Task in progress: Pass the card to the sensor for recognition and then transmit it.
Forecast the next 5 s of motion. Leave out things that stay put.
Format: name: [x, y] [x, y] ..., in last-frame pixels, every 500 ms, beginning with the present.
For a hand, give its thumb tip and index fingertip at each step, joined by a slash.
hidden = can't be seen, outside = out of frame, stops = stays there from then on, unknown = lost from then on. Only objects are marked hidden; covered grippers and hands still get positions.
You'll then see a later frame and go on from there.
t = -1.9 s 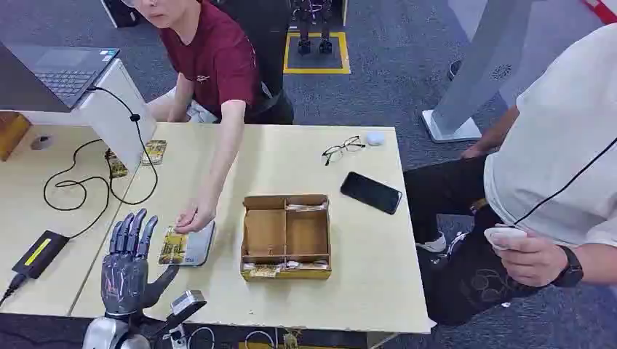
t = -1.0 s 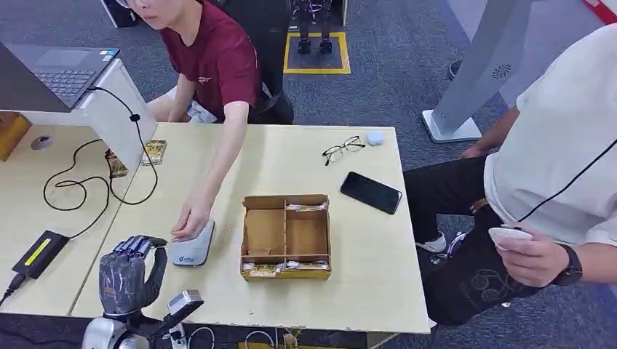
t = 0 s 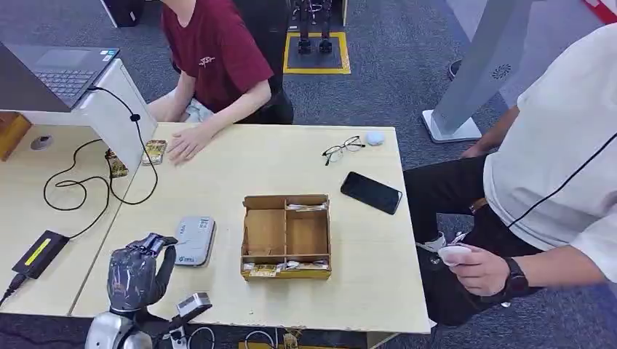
yellow printed card: [168, 241] [163, 239] [151, 246] [159, 246] [164, 246] [169, 246] [191, 244] [209, 244] [209, 245] [214, 247] [189, 207]
grey card reader: [193, 241] [193, 241] [193, 241] [193, 241] [193, 241] [193, 241] [197, 243] [216, 252] stops
robot hand: [171, 247]/[176, 240] [162, 242]/[166, 235] [149, 249]/[153, 242] [158, 249]/[162, 241] [163, 249]/[168, 241] [167, 248]/[170, 240] [183, 245]/[179, 236] [198, 243]/[193, 231] [202, 243]/[196, 231] [205, 244]/[201, 233] [176, 209]/[177, 201]
right-side hand of person in maroon: [173, 135]/[167, 150] [147, 143]/[142, 154] [143, 146]/[144, 162] [141, 146]/[140, 161] [154, 142]/[151, 158] [193, 153]/[198, 170] [180, 186]/[192, 203] [178, 201]/[190, 218] [177, 201]/[190, 218] [178, 201]/[191, 217] [188, 193]/[196, 208]
right-side hand of person in white, with wristwatch: [452, 245]/[444, 257] [444, 252]/[437, 265] [438, 245]/[428, 256] [433, 237]/[422, 249] [431, 232]/[421, 244] [438, 224]/[428, 238] [452, 205]/[434, 221] [439, 208]/[423, 226] [435, 213]/[422, 229] [457, 189]/[437, 202] [426, 187]/[413, 194]

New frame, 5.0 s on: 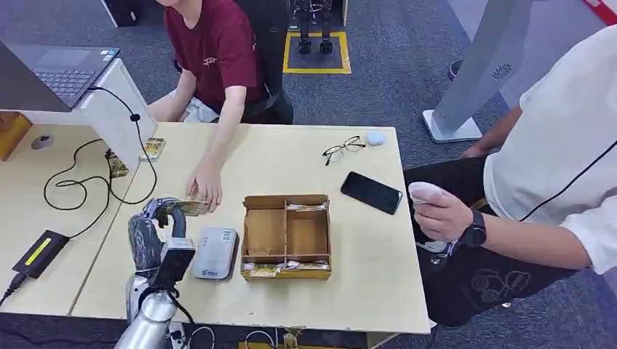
yellow printed card: [189, 207] [178, 199] [166, 190] [174, 173] [175, 152] [156, 144] [152, 147] stops
robot hand: [176, 209]/[177, 201] [167, 201]/[169, 193] [158, 193]/[161, 185] [173, 201]/[150, 178] [203, 241]/[166, 194] [227, 294]/[211, 235] [247, 309]/[255, 265] [253, 304]/[273, 267] [255, 298]/[277, 262] [257, 295]/[274, 257] [255, 287]/[264, 264]
right-side hand of person in maroon: [188, 193]/[196, 208] [182, 189]/[182, 201] [176, 185]/[169, 195] [185, 171]/[182, 179] [181, 152]/[178, 160] [152, 147]/[143, 158] [145, 149]/[136, 160] [146, 145]/[136, 157] [149, 142]/[135, 152] stops
left-side hand of person in maroon: outside outside outside outside outside outside [178, 119]/[169, 124] [179, 118]/[169, 124] [178, 116]/[168, 122] [178, 110]/[167, 119] [178, 104]/[166, 113]
right-side hand of person in white, with wristwatch: [426, 187]/[413, 194] [426, 188]/[412, 195] [425, 189]/[411, 197] [488, 186]/[463, 189] [561, 177]/[525, 174] [554, 169]/[525, 165] [521, 171]/[500, 168] [505, 171]/[485, 171] [504, 170]/[484, 169] [506, 171]/[486, 172] [511, 170]/[490, 170]

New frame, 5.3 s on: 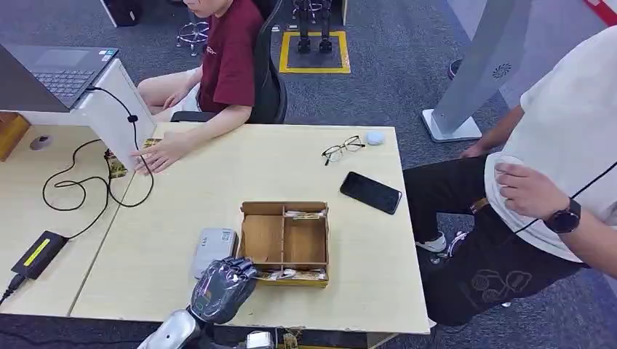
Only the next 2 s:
small yellow packet: [262, 275] [250, 237] [234, 198] [207, 164] [203, 167]
robot hand: [253, 281]/[256, 271] [242, 241]/[248, 230] [228, 201]/[235, 189] [204, 166]/[209, 154] [200, 169]/[203, 157]
right-side hand of person in maroon: [149, 146]/[131, 154] [152, 146]/[136, 155] [169, 148]/[158, 159] [228, 155]/[227, 175] [216, 159]/[207, 172]
left-side hand of person in maroon: [178, 101]/[166, 108] [178, 109]/[167, 116] [180, 116]/[170, 123] stops
right-side hand of person in white, with wristwatch: [517, 167]/[496, 166] [480, 152]/[459, 154] [449, 143]/[428, 148] [443, 155]/[423, 161] [446, 159]/[424, 164]

